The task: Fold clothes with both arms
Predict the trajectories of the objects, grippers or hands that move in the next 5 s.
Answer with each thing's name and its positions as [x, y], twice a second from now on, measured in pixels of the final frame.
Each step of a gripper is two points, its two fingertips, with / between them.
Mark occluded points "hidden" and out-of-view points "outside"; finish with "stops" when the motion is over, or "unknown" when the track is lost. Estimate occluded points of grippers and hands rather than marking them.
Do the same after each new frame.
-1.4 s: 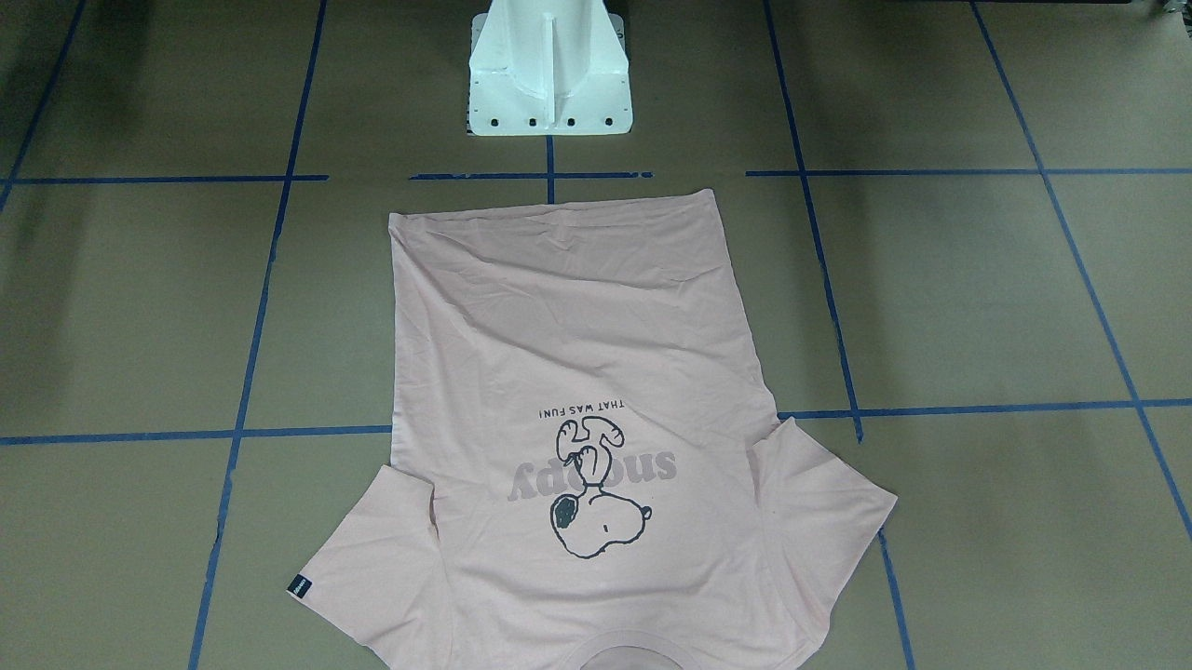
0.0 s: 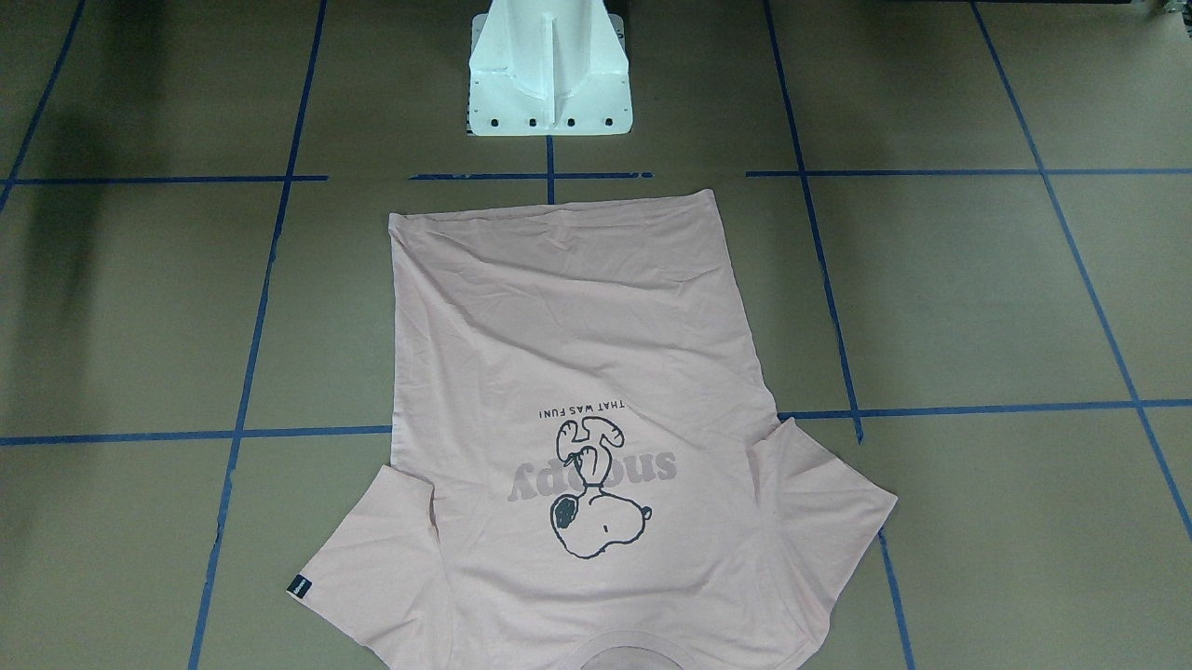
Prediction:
robot's left gripper: outside outside [1141, 416]/[1060, 378] [1031, 446]/[967, 425] [1023, 453]/[959, 432] stops
robot's right gripper: outside outside outside [99, 543]/[8, 552] [264, 585]/[191, 586] [315, 598]/[261, 596] [320, 597]/[273, 594] [320, 594]/[278, 591] [323, 591]/[287, 589] [308, 591]/[307, 591] [345, 581]/[344, 581]

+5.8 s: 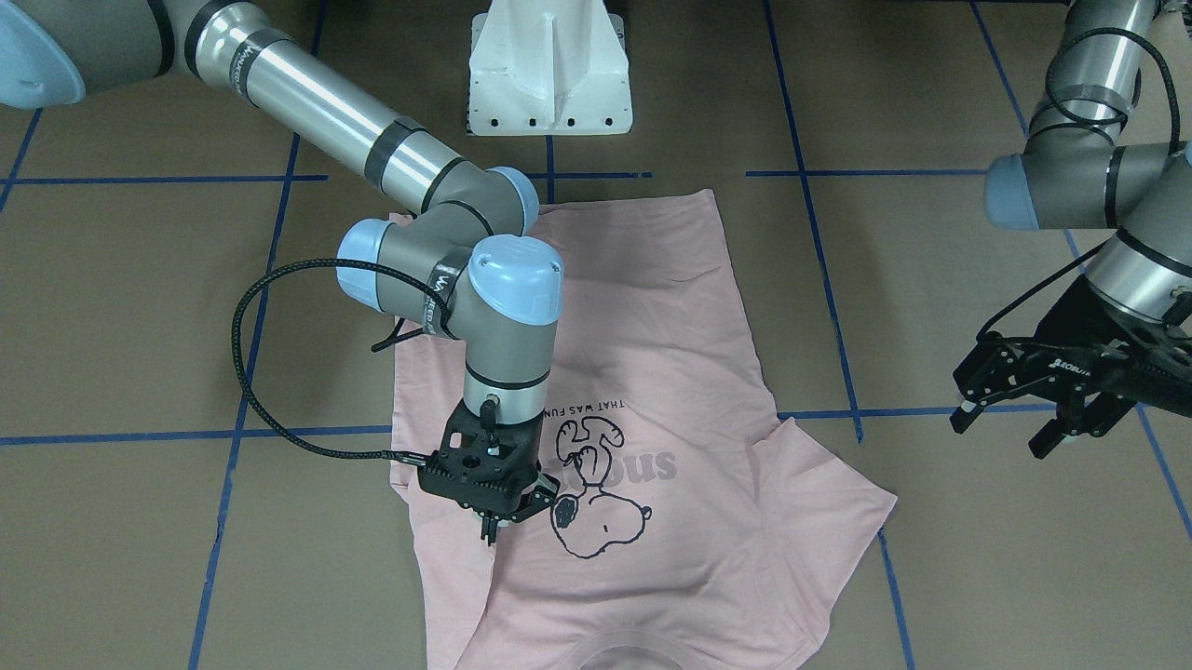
robot's left gripper: [1030, 452]/[957, 428] [1033, 454]/[953, 429] [1001, 467]/[933, 453] [952, 496]/[898, 494] [926, 514]/[876, 514] [911, 510]/[868, 510] [891, 507]/[874, 507] [871, 503]/[870, 503] [812, 495]/[811, 495] [737, 520]/[736, 520] [707, 496]/[669, 498]
robot's right gripper: [493, 538]/[491, 538] [520, 546]/[468, 534] [393, 552]/[303, 553] [254, 543]/[161, 561] [245, 541]/[153, 560] [245, 541]/[152, 560] [242, 543]/[150, 562] [242, 543]/[149, 562] [242, 543]/[150, 562] [244, 542]/[152, 561] [258, 536]/[168, 550]

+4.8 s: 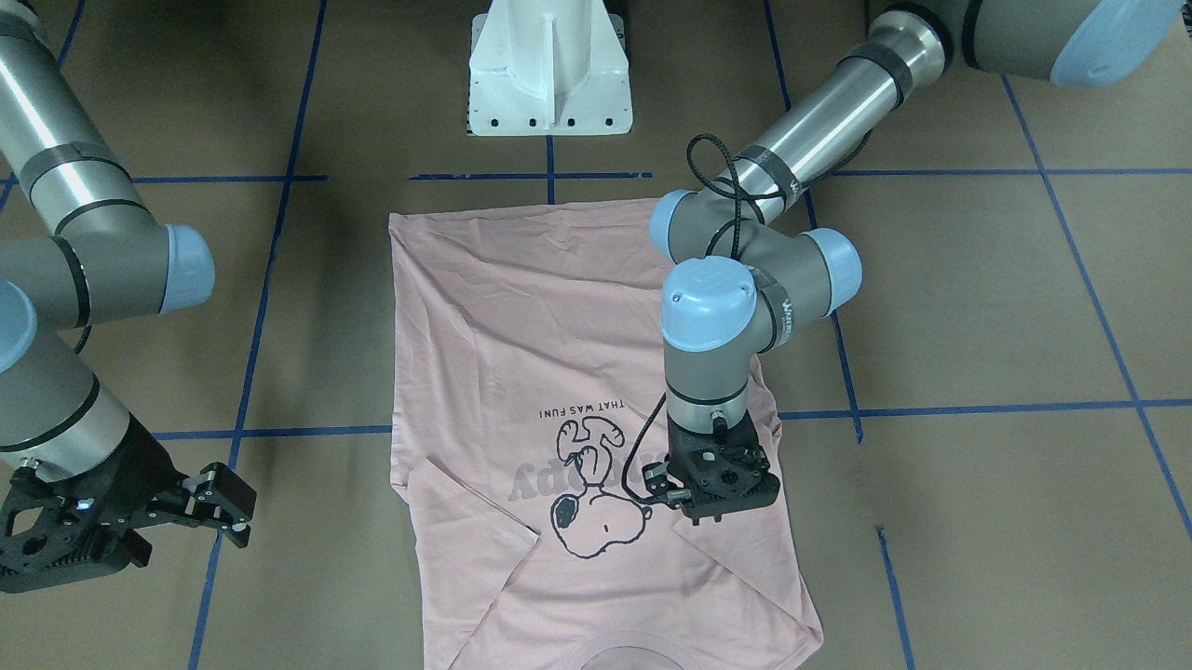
robot's left gripper: [713, 516]/[698, 518] [731, 436]/[659, 431] [738, 327]/[670, 312] [730, 228]/[671, 219] [714, 197]/[685, 199] [716, 197]/[689, 201] [719, 201]/[692, 204] [703, 199]/[700, 200] [699, 195]/[698, 195] [691, 191]/[690, 191] [684, 189]/[683, 189]
robot's right gripper: [246, 542]/[153, 560] [320, 480]/[239, 487] [403, 287]/[334, 286] [427, 210]/[372, 209] [422, 199]/[371, 201] [424, 196]/[372, 199] [423, 196]/[371, 199] [423, 196]/[371, 199] [430, 195]/[382, 196] [436, 209]/[395, 204] [417, 223]/[379, 216]

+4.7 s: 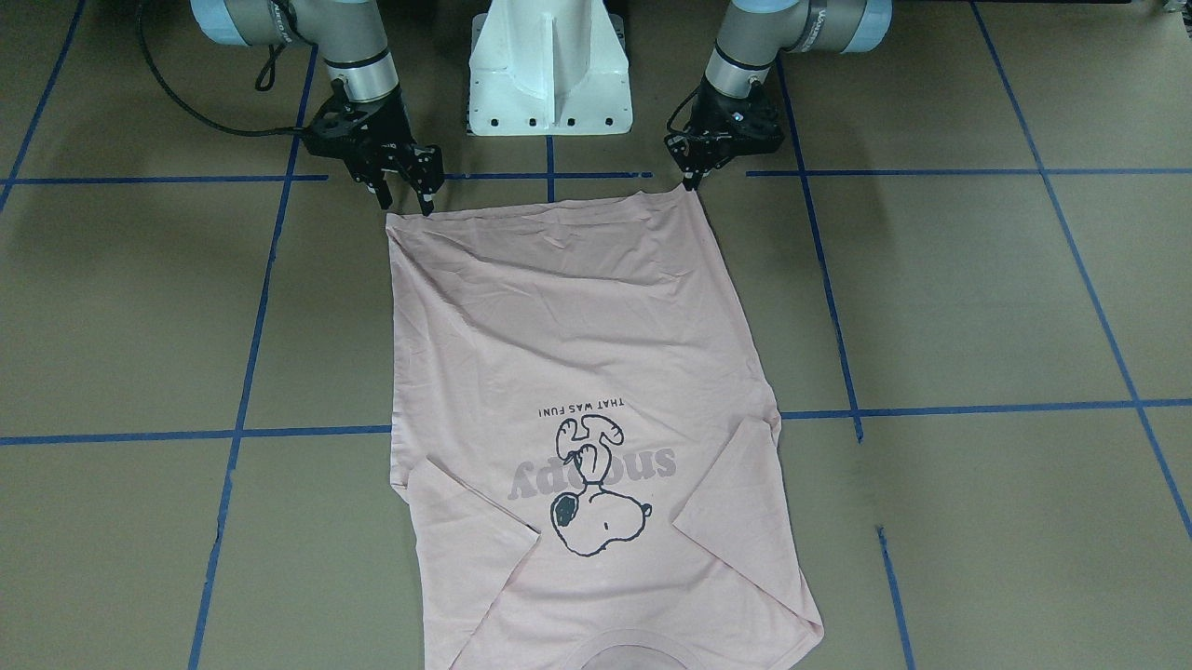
pink Snoopy T-shirt: [590, 448] [590, 448] [589, 447] [589, 447] [568, 366] [547, 284] [549, 298] [557, 340] [566, 381] [568, 391] [568, 391]
robot's left gripper: [688, 190]/[687, 190] [684, 189]/[683, 189] [683, 189]/[682, 189] [679, 185]/[677, 185] [671, 102]/[670, 102] outside [689, 112]/[687, 112] [734, 249]/[732, 249] [786, 407]/[783, 407] [868, 490]/[804, 485] [874, 464]/[798, 451]
robot's right gripper: [428, 215]/[389, 209] [416, 224]/[379, 217] [407, 225]/[395, 223] [402, 219]/[401, 219] [373, 121]/[372, 120] [342, 25]/[341, 25] [384, 126]/[383, 126] [401, 280]/[399, 280] [405, 439]/[402, 438] [397, 541]/[338, 530] [375, 522]/[299, 514]

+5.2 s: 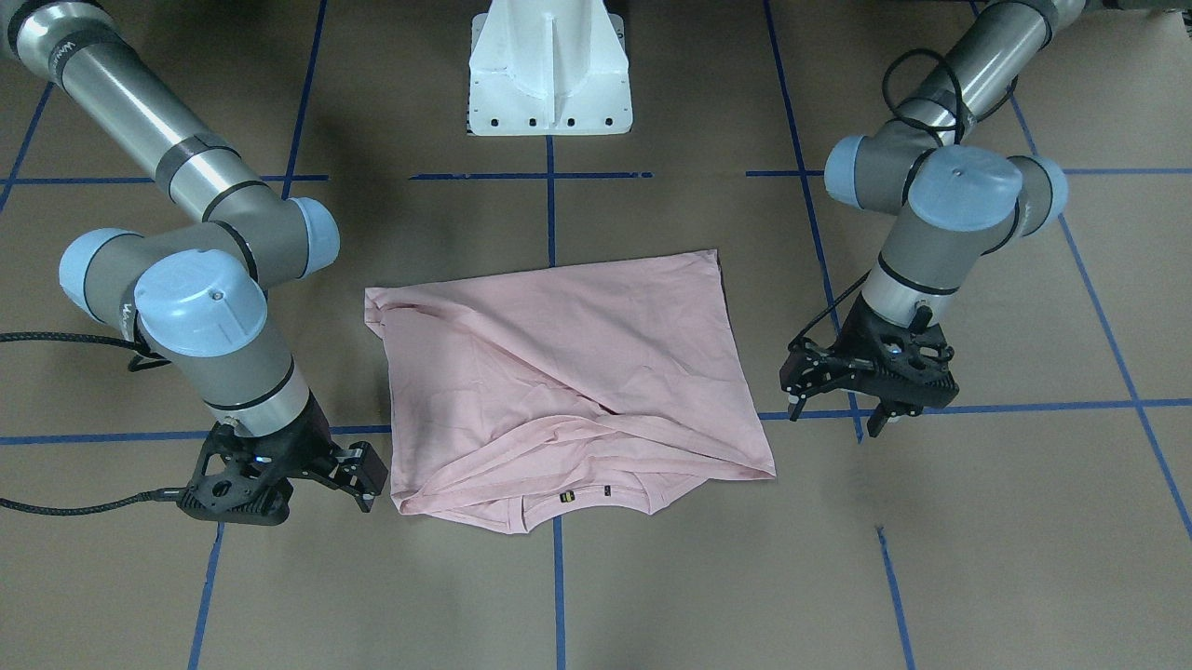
pink Snoopy T-shirt: [568, 391] [568, 391] [568, 391] [568, 391] [568, 391] [570, 389] [583, 393] [631, 421] [679, 448] [708, 482] [710, 484]
robot's left gripper: [866, 432]/[793, 417] [809, 338]/[746, 325] [737, 289]/[693, 283] [725, 277]/[691, 273] [723, 270]/[690, 266] [705, 265]/[697, 264] [723, 253]/[722, 253] [810, 326]/[809, 326] [867, 503]/[866, 503] [916, 599]/[913, 599] [965, 580]/[888, 561]
robot's right gripper: [369, 507]/[293, 501] [347, 470]/[272, 467] [348, 436]/[272, 434] [350, 432]/[274, 430] [350, 432]/[274, 430] [349, 432]/[274, 430] [353, 431]/[277, 429] [358, 429]/[283, 427] [362, 427]/[288, 425] [370, 424]/[295, 423] [422, 410]/[357, 400]

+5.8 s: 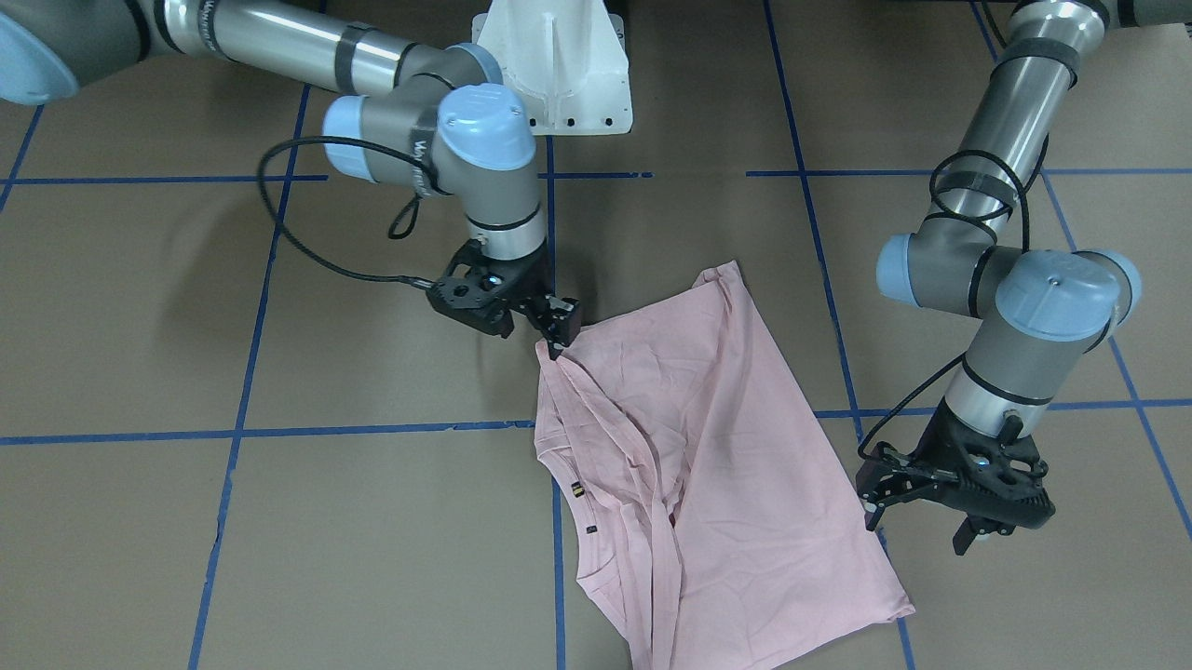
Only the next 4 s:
pink Snoopy T-shirt: [710, 484] [710, 484] [710, 484] [710, 484] [710, 484] [707, 482] [668, 445] [629, 407] [602, 381]
robot's left gripper: [953, 549]/[871, 526] [938, 542]/[858, 521] [937, 539]/[857, 518] [938, 534]/[860, 513] [939, 533]/[860, 511] [938, 532]/[859, 511] [934, 530]/[855, 508] [904, 500]/[828, 478] [815, 350]/[750, 333]
robot's right gripper: [558, 356]/[513, 336] [580, 353]/[542, 334] [578, 351]/[544, 335] [574, 353]/[544, 339] [565, 350]/[554, 345] [562, 346]/[561, 345] [521, 326]/[520, 326] [506, 241]/[505, 241] [507, 211]/[506, 211]

